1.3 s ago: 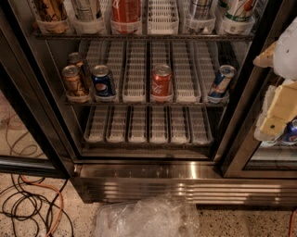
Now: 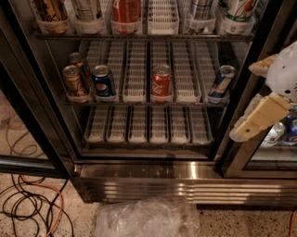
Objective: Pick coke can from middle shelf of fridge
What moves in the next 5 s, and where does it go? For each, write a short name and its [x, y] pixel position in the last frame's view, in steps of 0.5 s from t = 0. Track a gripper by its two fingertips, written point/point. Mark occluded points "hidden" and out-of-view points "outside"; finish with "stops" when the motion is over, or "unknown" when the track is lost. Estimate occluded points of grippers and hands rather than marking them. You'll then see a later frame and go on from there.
robot gripper: [232, 137]/[250, 68] [227, 135]/[245, 75] [213, 138]/[239, 80] [204, 129]/[236, 75] [196, 125]/[231, 74] [185, 120]/[219, 73] [170, 110]/[206, 67] [166, 110]/[201, 68] [161, 109]/[194, 68] [154, 107]/[185, 68] [147, 106]/[177, 68]

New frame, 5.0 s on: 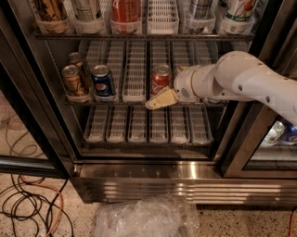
red Coca-Cola can: [161, 83] [161, 83] [160, 82] [158, 83] [157, 83] [157, 82] [157, 78] [163, 65] [163, 61] [162, 64] [163, 73]
robot gripper: [147, 106]/[177, 68] [142, 103]/[173, 66] [138, 100]/[169, 65] [141, 91]/[161, 68] [143, 87]/[156, 71] [143, 84]/[154, 71] [143, 80]/[154, 66] [148, 64]/[159, 53] [148, 60]/[159, 48] [147, 63]/[158, 51] [147, 71]/[157, 57]

